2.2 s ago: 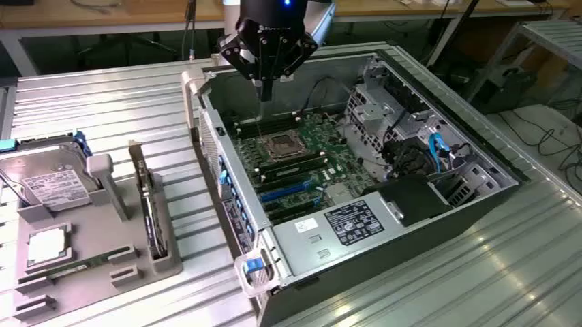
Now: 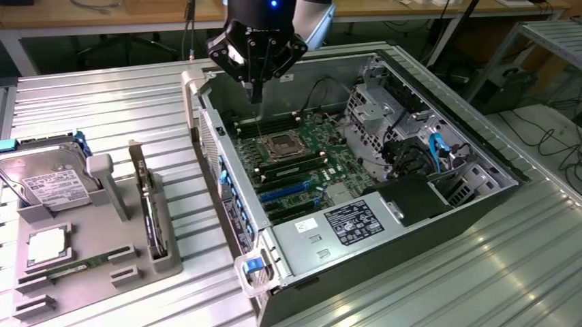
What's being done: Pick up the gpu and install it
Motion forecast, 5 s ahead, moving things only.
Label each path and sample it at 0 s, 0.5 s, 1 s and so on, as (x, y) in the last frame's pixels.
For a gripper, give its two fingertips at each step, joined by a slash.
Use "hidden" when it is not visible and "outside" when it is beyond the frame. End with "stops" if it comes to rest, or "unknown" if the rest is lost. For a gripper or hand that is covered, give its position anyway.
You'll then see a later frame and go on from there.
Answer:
gripper: (255, 99)/(255, 99) (253, 100)/(253, 100) (252, 101)/(251, 101) (250, 101)/(250, 101) (248, 102)/(248, 102) (247, 102)/(247, 102) (246, 103)/(245, 103) (243, 104)/(243, 104) (241, 104)/(240, 104) (239, 105)/(238, 105) (236, 106)/(236, 106)

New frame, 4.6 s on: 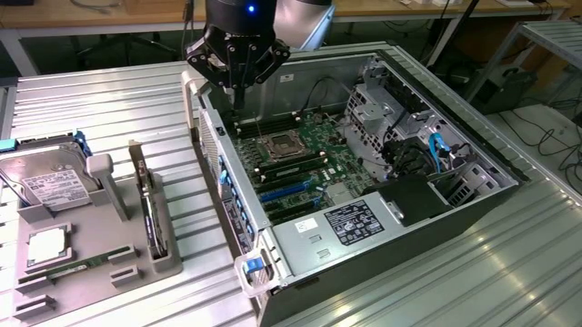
gripper: (238, 105)/(238, 105) (236, 106)/(235, 106) (233, 107)/(233, 107) (231, 108)/(230, 108) (228, 109)/(228, 109) (224, 110)/(224, 110) (222, 111)/(222, 111) (220, 111)/(220, 111) (218, 112)/(218, 112) (215, 114)/(214, 114) (210, 116)/(209, 116)

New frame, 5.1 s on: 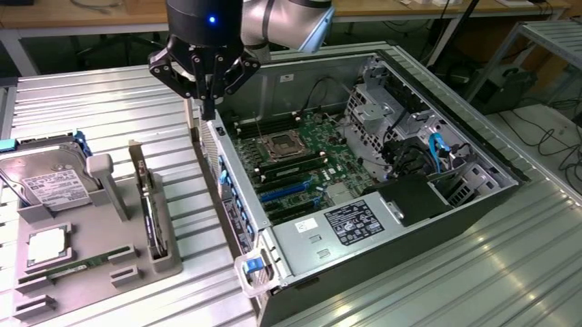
gripper: (209, 116)/(209, 116) (207, 117)/(206, 117) (204, 118)/(203, 118) (200, 120)/(200, 120) (197, 121)/(196, 121) (194, 122)/(193, 122) (187, 124)/(187, 124) (179, 127)/(179, 127) (175, 129)/(175, 130) (168, 132)/(167, 132) (158, 135)/(158, 135)

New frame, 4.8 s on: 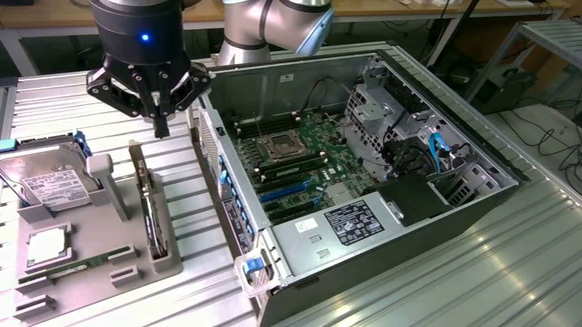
gripper: (163, 133)/(162, 133) (150, 137)/(149, 137) (143, 141)/(143, 141) (147, 141)/(146, 141) (138, 144)/(137, 144) (128, 147)/(128, 147) (124, 148)/(123, 148) stops

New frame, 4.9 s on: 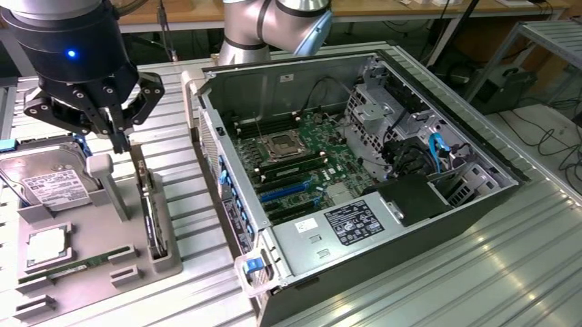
gripper: (124, 148)/(123, 148) (132, 146)/(115, 150) (142, 143)/(104, 152) (145, 147)/(102, 157) (146, 154)/(104, 164) (150, 170)/(109, 180) (151, 173)/(110, 184) (152, 177)/(112, 188) (154, 181)/(114, 192) (155, 187)/(116, 198) (157, 191)/(119, 201)

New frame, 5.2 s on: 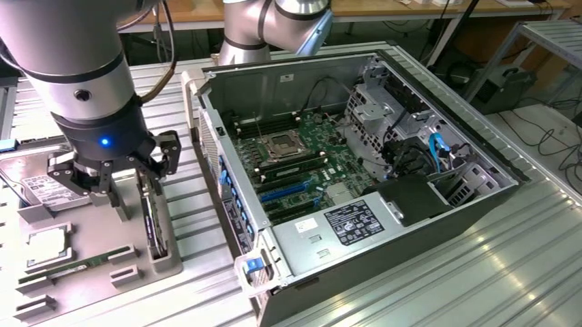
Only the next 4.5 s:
gripper: (157, 192)/(119, 203) (159, 196)/(122, 207) (160, 200)/(123, 210) (161, 204)/(125, 214) (162, 208)/(126, 217) (162, 211)/(127, 220) (164, 212)/(129, 221) (166, 215)/(132, 225) (164, 218)/(136, 225) (162, 219)/(138, 225)

